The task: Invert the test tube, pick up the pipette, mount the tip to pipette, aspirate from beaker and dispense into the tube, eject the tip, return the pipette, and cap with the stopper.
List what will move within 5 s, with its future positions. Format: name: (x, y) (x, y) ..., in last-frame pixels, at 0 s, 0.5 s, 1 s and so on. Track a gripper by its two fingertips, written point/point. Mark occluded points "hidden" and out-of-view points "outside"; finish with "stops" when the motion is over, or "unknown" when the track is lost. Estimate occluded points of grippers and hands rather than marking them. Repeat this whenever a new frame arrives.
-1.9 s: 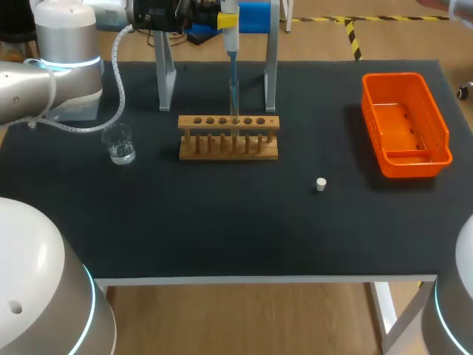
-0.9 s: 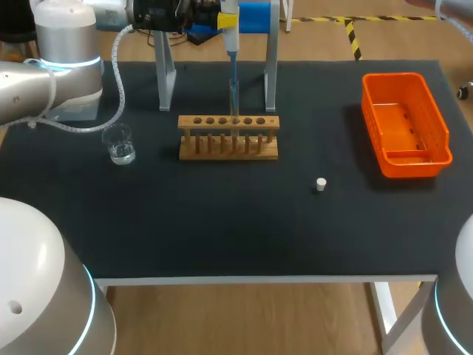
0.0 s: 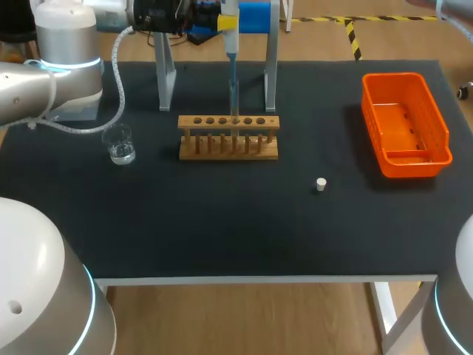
robot's right gripper: outside outside outside outside (268, 6)/outside (280, 44)/(282, 21) (280, 45)/(282, 23) (278, 91)/(278, 67) (256, 109)/(255, 85) (239, 118)/(236, 95) (233, 125)/(229, 100)

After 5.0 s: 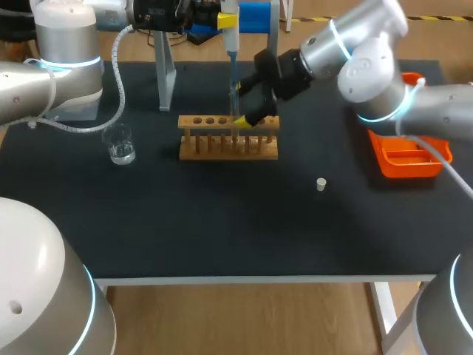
white and blue pipette: (231, 30) (231, 30) (232, 28) (233, 24) (234, 16) (237, 9) (240, 3) (232, 2) (219, 22) (218, 48) (220, 74)
translucent blue pipette tip: (234, 95) (234, 95) (234, 94) (234, 90) (233, 83) (233, 75) (233, 67) (222, 67) (209, 89) (212, 113) (220, 136)
robot's left gripper: (239, 11)/(238, 16) (239, 11)/(238, 16) (239, 10)/(238, 16) (241, 5)/(240, 11) outside/(243, 3) outside outside outside (228, 1)/(228, 9) (222, 36)/(222, 44) (229, 63)/(230, 71)

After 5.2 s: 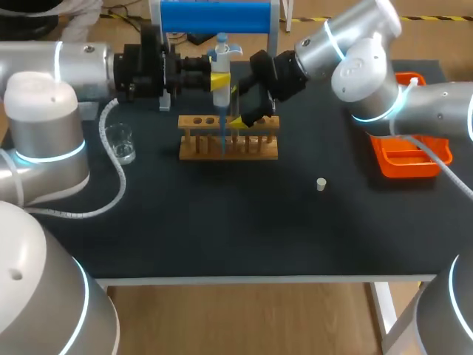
robot's right gripper: (230, 126)/(226, 101) (230, 126)/(226, 101) (230, 126)/(226, 101) (241, 118)/(240, 94) (277, 109)/(273, 86) (289, 109)/(284, 85) (283, 114)/(275, 89) (280, 122)/(271, 92) (254, 113)/(248, 83) (235, 107)/(232, 79) (220, 109)/(218, 81)

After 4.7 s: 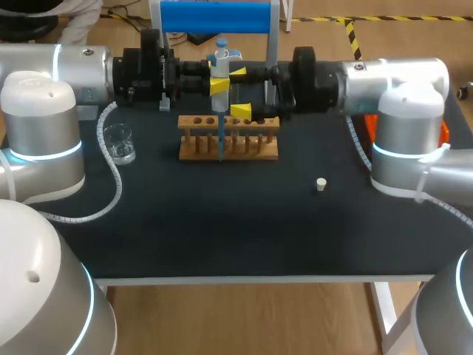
white and blue pipette: (220, 89) (220, 89) (220, 89) (220, 89) (220, 89) (223, 89) (252, 86) (280, 83) (311, 78) (364, 63) (413, 54)
translucent blue pipette tip: (221, 150) (221, 150) (221, 150) (221, 150) (221, 150) (227, 150) (253, 148) (280, 145) (308, 141) (353, 127) (396, 116)
robot's left gripper: (228, 72)/(229, 80) (228, 72)/(229, 80) (228, 72)/(229, 80) (228, 72)/(229, 80) (228, 71)/(229, 79) (229, 70)/(231, 82) (228, 62)/(232, 91) stops
robot's right gripper: (227, 108)/(224, 80) (216, 108)/(215, 80) (207, 103)/(207, 79) (204, 102)/(204, 81) (203, 96)/(204, 88) (207, 97)/(208, 90) (230, 98)/(230, 90) (263, 97)/(261, 89) (297, 87)/(295, 80) (351, 73)/(348, 65) (402, 65)/(398, 58)

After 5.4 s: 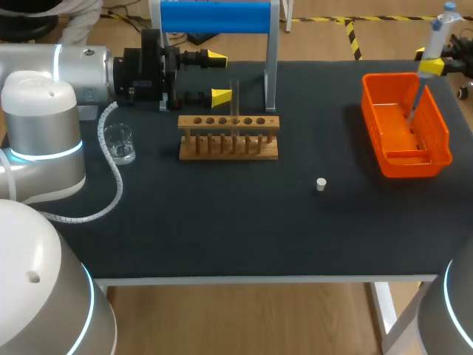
white and blue pipette: (433, 54) (435, 58) (436, 64) stops
robot's left gripper: (228, 62)/(232, 91) (228, 62)/(232, 91) (228, 62)/(232, 91) (228, 62)/(232, 91) (228, 62)/(232, 91) (228, 62)/(232, 91) (243, 41)/(250, 69) (308, 6)/(318, 30) outside/(357, 14) (354, 6)/(355, 7) (361, 6)/(361, 6)
robot's right gripper: (418, 64)/(413, 57) (421, 69)/(416, 62) (423, 75)/(417, 68) stops

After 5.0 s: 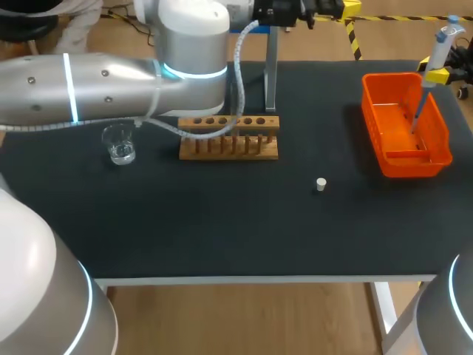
robot's left gripper: (361, 6)/(361, 6) (394, 6)/(394, 6) (413, 7)/(413, 7) (413, 8)/(413, 8) (434, 18)/(434, 18) (445, 22)/(445, 22) (445, 27)/(445, 27) (445, 29)/(445, 29) (443, 31)/(443, 31) (441, 35)/(441, 35) (445, 25)/(445, 25)

